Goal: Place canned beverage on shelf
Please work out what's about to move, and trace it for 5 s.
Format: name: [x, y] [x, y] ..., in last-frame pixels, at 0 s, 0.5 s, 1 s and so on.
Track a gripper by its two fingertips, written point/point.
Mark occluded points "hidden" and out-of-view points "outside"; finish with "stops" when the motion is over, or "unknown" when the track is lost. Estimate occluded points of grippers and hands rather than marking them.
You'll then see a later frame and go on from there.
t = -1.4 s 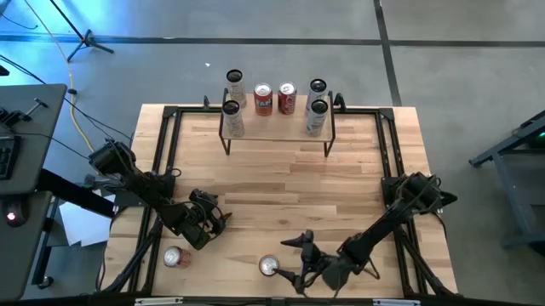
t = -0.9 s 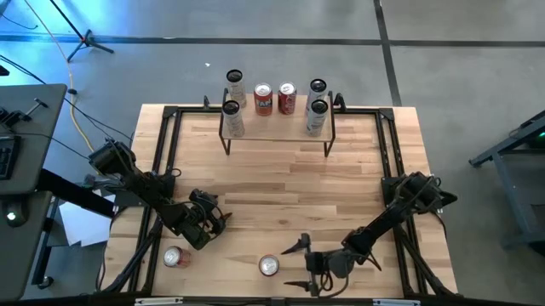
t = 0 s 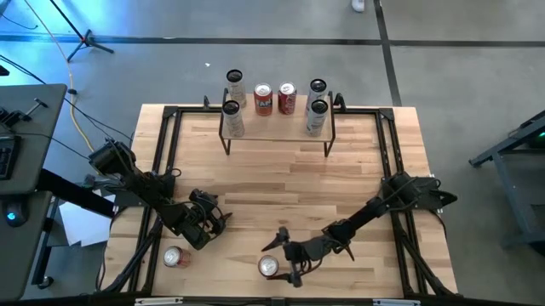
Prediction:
red soda can: [269, 265] [267, 259] [266, 253] [270, 242] [279, 222] [279, 206] [276, 198] [273, 190] [273, 189] [270, 185] [269, 185]
robot's right gripper: [267, 277]/[261, 252] [264, 267]/[262, 247] [262, 267]/[259, 249] [271, 247]/[266, 232] [283, 231]/[276, 216] [276, 206]/[271, 190] [275, 201]/[269, 187] [273, 197]/[268, 183] [272, 195]/[268, 180] [268, 191]/[266, 176] [267, 192]/[265, 177]

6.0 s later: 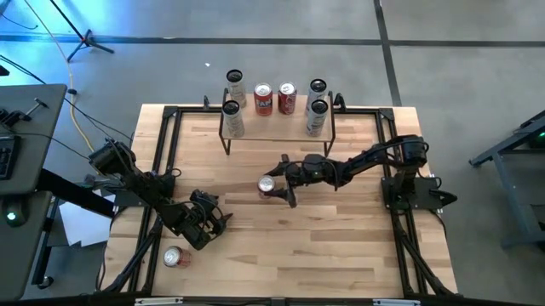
robot's right gripper: [264, 193]/[262, 178] [264, 193]/[262, 179] [264, 195]/[263, 180] [263, 197]/[262, 182] [263, 198]/[262, 184] [262, 198]/[262, 181] [260, 199]/[262, 180] [263, 193]/[274, 177] [258, 208]/[275, 191] [250, 217]/[267, 199] [286, 215]/[306, 199]

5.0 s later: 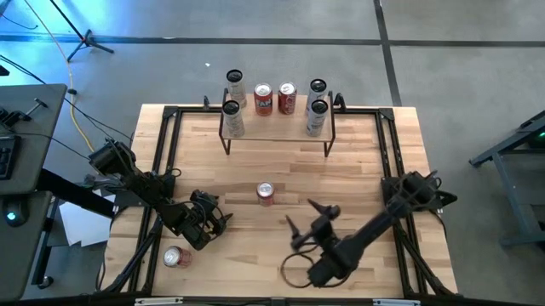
robot's right gripper: [286, 215]/[306, 199] [317, 198]/[332, 184] [316, 196]/[331, 189] [282, 197]/[298, 189] [255, 212]/[257, 188] [279, 211]/[274, 186] [309, 201]/[307, 175] [331, 200]/[329, 175] [337, 200]/[335, 176] stops

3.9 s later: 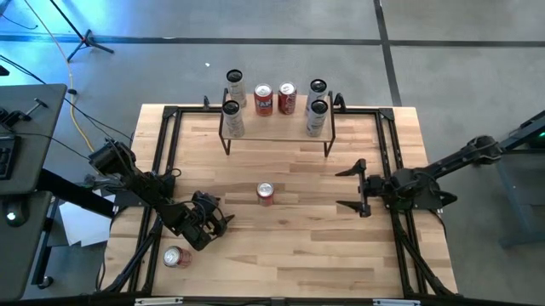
robot's left gripper: [222, 200]/[234, 215] [222, 200]/[234, 215] [222, 200]/[234, 215] [222, 199]/[234, 214] [251, 201]/[259, 219] [257, 195]/[265, 214] [258, 198]/[265, 217] [258, 198]/[265, 217] [258, 196]/[265, 215] [258, 201]/[264, 221] [260, 206]/[264, 227]

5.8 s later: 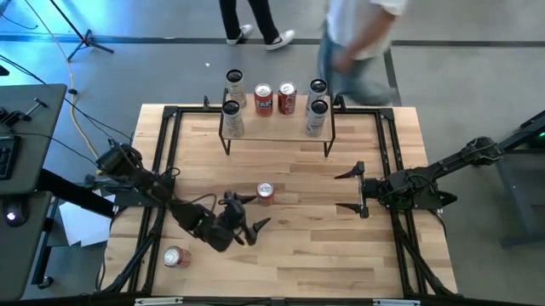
red soda can: [266, 194] [266, 194] [266, 194] [265, 193] [261, 190] [260, 188] [272, 180] [279, 163] [278, 148] [274, 136] [271, 124]
robot's left gripper: [258, 197]/[270, 217] [255, 193]/[272, 209] [256, 183]/[274, 196] [259, 180]/[275, 192] [259, 179]/[270, 186] [256, 177]/[268, 183] [267, 168]/[281, 174] [274, 152]/[289, 156] [271, 133]/[286, 136] [266, 121]/[281, 122] [263, 116]/[279, 116]

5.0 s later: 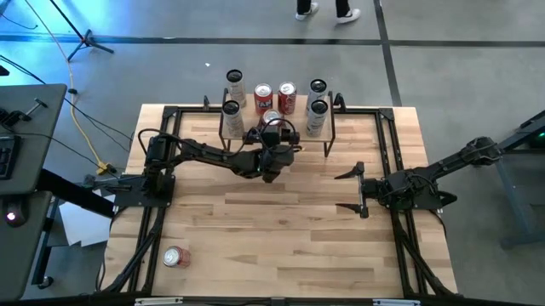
robot's left gripper: [263, 116]/[279, 116] [263, 116]/[278, 117] [262, 116]/[279, 116] [259, 117]/[279, 116] [259, 120]/[282, 119] [262, 127]/[286, 129] [260, 125]/[282, 126] [264, 125]/[276, 125] [263, 124]/[274, 124] [255, 123]/[267, 123] [255, 124]/[267, 124]

